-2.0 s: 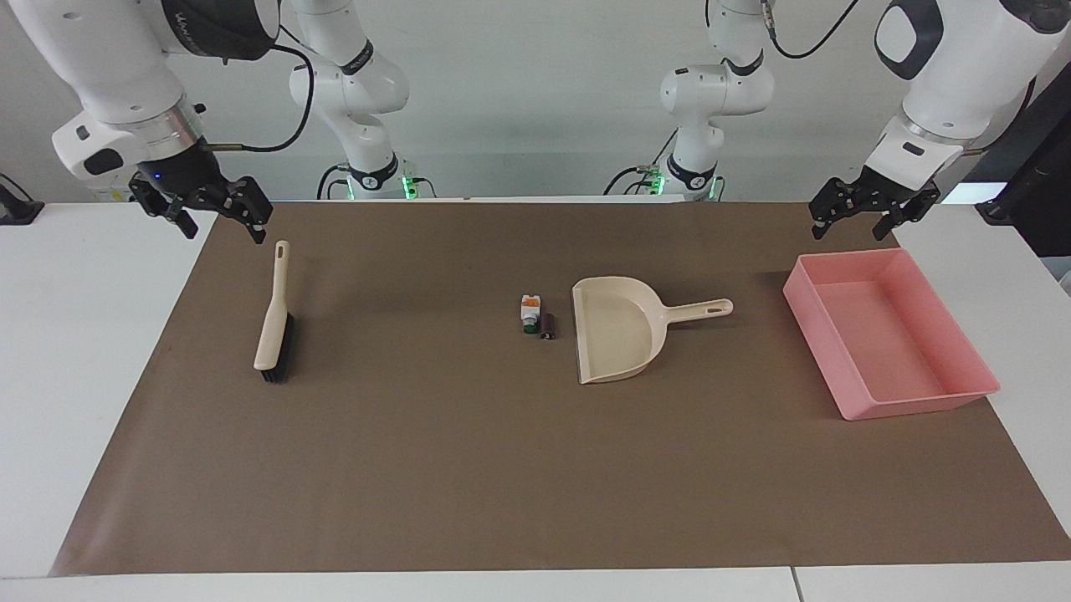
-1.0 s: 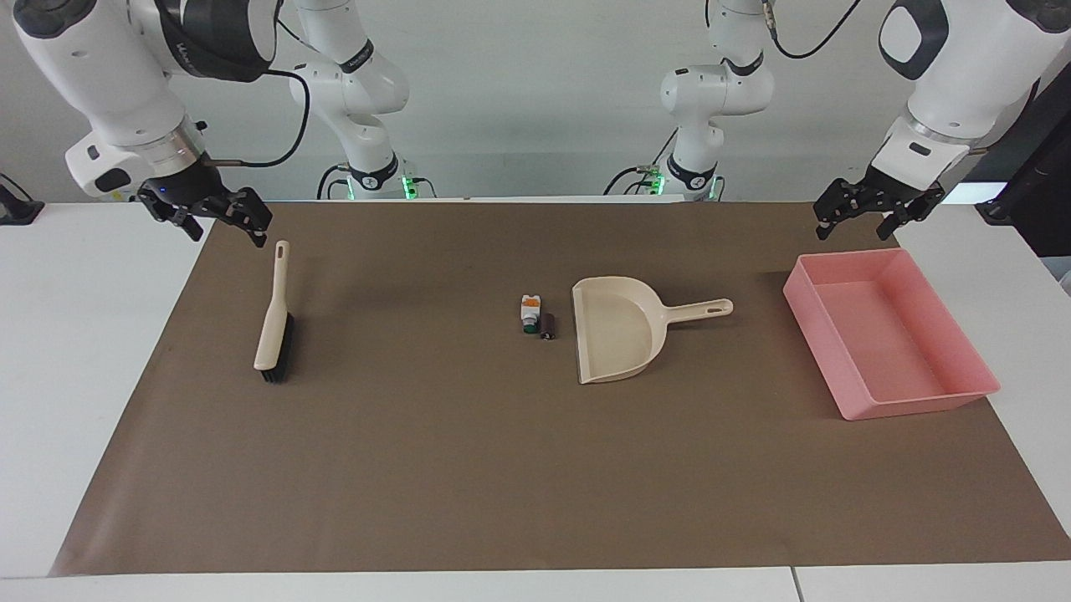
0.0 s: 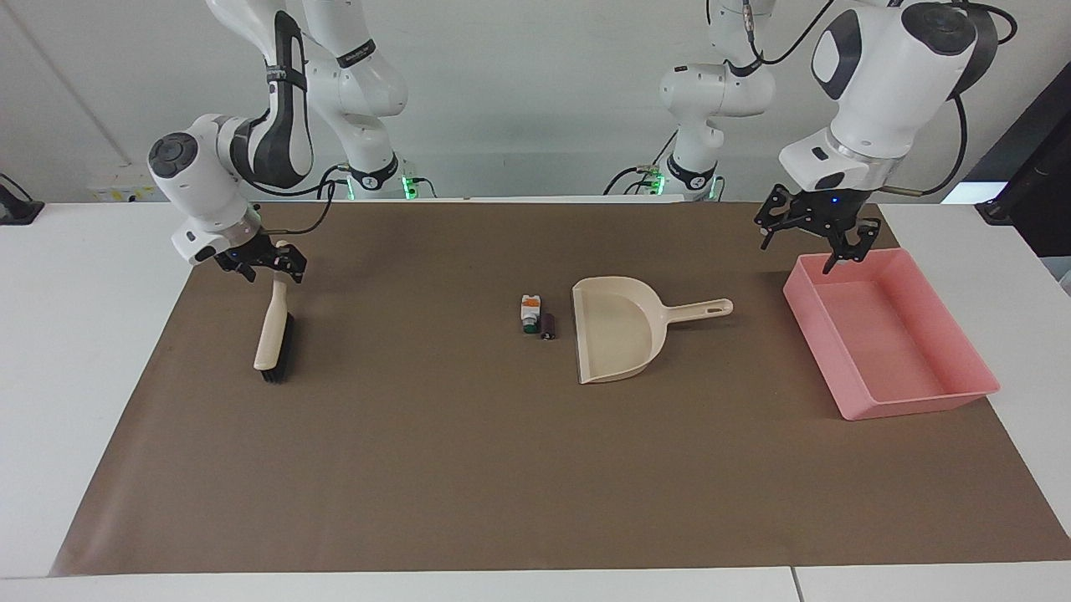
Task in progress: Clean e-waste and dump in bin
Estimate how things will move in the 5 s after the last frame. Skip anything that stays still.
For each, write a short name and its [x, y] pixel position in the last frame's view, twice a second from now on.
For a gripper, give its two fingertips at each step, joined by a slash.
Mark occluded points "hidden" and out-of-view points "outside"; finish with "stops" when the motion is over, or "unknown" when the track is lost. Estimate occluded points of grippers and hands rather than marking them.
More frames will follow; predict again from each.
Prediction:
beige hand brush: [274, 318] [274, 318] [276, 318] [272, 322] [318, 318] [393, 310] [460, 306] [497, 296] [513, 296] [545, 295] [580, 288]
grey, green and orange push-button switch: [530, 313] [530, 313] [530, 313] [530, 313] [530, 313] [530, 313] [530, 313] [531, 313] [533, 313] [562, 308] [607, 300]
dark cylindrical capacitor: [547, 326] [547, 326] [547, 326] [547, 326] [547, 326] [547, 326] [547, 326] [547, 326] [548, 326] [574, 329] [612, 337]
robot's left gripper: [772, 245]/[830, 267] [745, 244]/[778, 283] [712, 272]/[730, 311] [691, 291]/[703, 328] [685, 291]/[698, 326] [677, 295]/[692, 328] [679, 306]/[688, 325] [688, 305]/[694, 316] [684, 297]/[689, 309] [674, 297]/[678, 309] [674, 299]/[678, 311]
robot's right gripper: [253, 279]/[297, 280] [256, 278]/[297, 278] [271, 280]/[289, 281] [277, 282]/[290, 282] [310, 275]/[324, 274] [387, 264]/[400, 262] [455, 262]/[468, 262] [490, 256]/[502, 256] [502, 257]/[514, 257] [528, 257]/[539, 255] [570, 249]/[581, 244]

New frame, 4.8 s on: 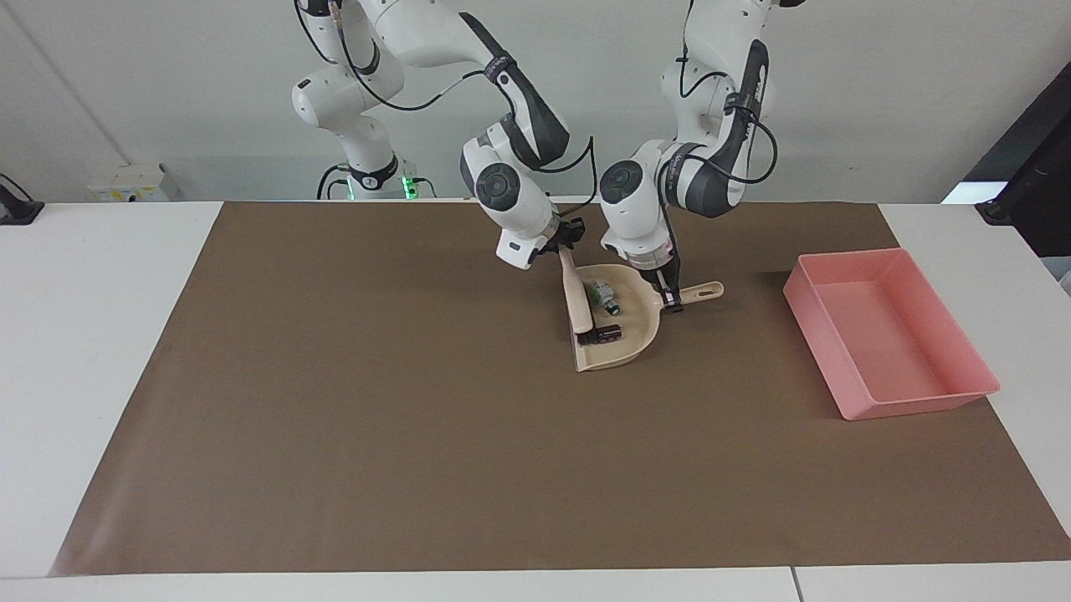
beige hand brush: [576, 289] [582, 285] [518, 276] [367, 298] [274, 308] stops
beige dustpan: [621, 314] [624, 321] [643, 319] [729, 313] [851, 296] [928, 294] [940, 300] [948, 305] [955, 304] [955, 305] [922, 305]
grey, green and orange push-button switch: [604, 298] [614, 304] [632, 303] [714, 295] [831, 276] [911, 271] [918, 282] [908, 298] [845, 326] stops
dark cylindrical capacitor: [606, 333] [622, 345] [643, 354] [739, 348] [860, 304] [939, 298] [909, 340] [877, 380] hidden hidden hidden
robot's left gripper: [675, 297]/[678, 309] [676, 305]/[681, 317] [699, 307]/[704, 320] [784, 297]/[793, 309] [915, 276]/[927, 288] [1002, 262]/[1016, 274] [1034, 261]/[1046, 275] [1034, 261]/[1044, 275] [1051, 252]/[1061, 266] [1057, 251]/[1067, 266] [1017, 259]/[1029, 273]
robot's right gripper: [559, 251]/[570, 247] [573, 247]/[583, 243] [510, 237]/[523, 235] [372, 254]/[386, 254] [275, 264]/[289, 264] [266, 271]/[279, 270] [266, 271]/[279, 270] [250, 273]/[284, 272] [191, 281]/[248, 280] [184, 225]/[243, 236] [198, 208]/[256, 222]

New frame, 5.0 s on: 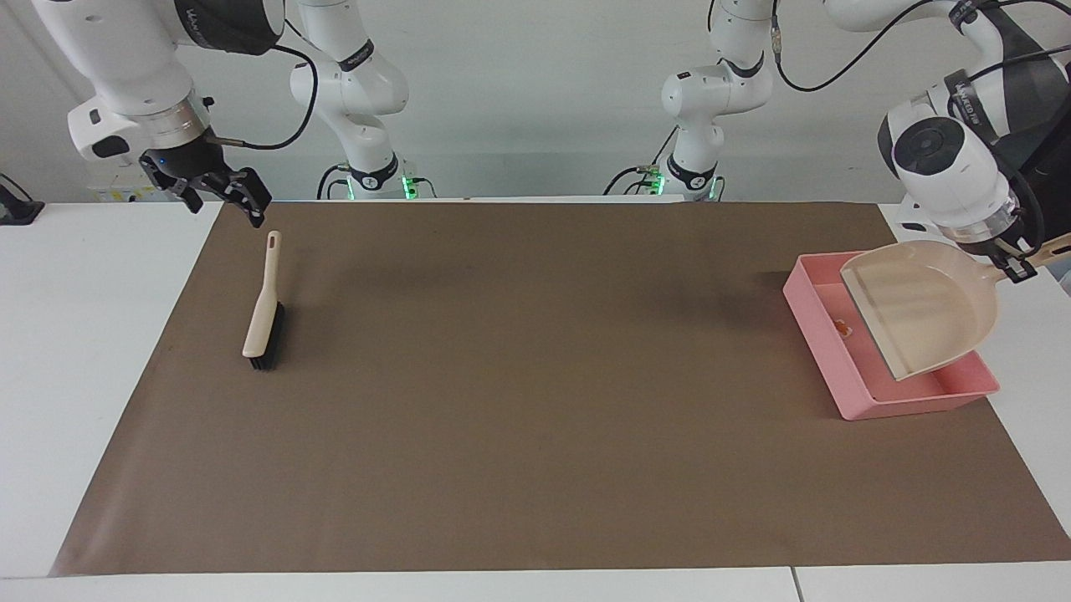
beige dustpan: [929, 304] [796, 309] [686, 315] [647, 323] stops
robot's left gripper: [1020, 259]/[1032, 273] [885, 281]/[892, 296] [727, 297]/[731, 310] [701, 312]/[705, 324] [717, 291]/[734, 324] [758, 270]/[807, 283] [813, 260]/[865, 258] [857, 230]/[913, 225] [855, 234]/[909, 225] [860, 240]/[915, 231] [858, 244]/[913, 235]
robot's right gripper: [197, 208]/[255, 222] [212, 209]/[272, 220] [213, 208]/[273, 220] [213, 208]/[273, 220] [213, 208]/[273, 220] [213, 208]/[273, 220] [213, 208]/[273, 220] [213, 208]/[273, 220] [213, 208]/[273, 220] [219, 217]/[278, 223] [216, 222]/[276, 228]

